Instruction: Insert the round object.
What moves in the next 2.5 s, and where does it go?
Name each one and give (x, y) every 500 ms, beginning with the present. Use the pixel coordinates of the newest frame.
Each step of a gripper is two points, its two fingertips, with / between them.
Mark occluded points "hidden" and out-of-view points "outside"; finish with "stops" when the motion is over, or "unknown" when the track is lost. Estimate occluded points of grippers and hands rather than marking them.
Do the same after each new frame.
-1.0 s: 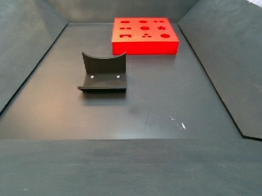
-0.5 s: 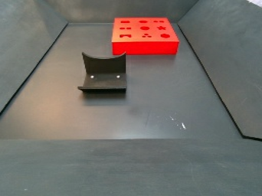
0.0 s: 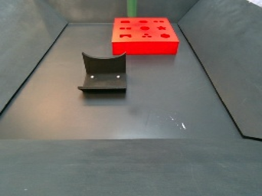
green cylinder: (132, 2) (135, 6) (138, 9) (141, 13) (142, 15) (144, 17)
robot gripper: outside outside (133, 7)/(145, 7) (135, 8)/(146, 8) (136, 11)/(148, 11) (138, 13)/(150, 13)

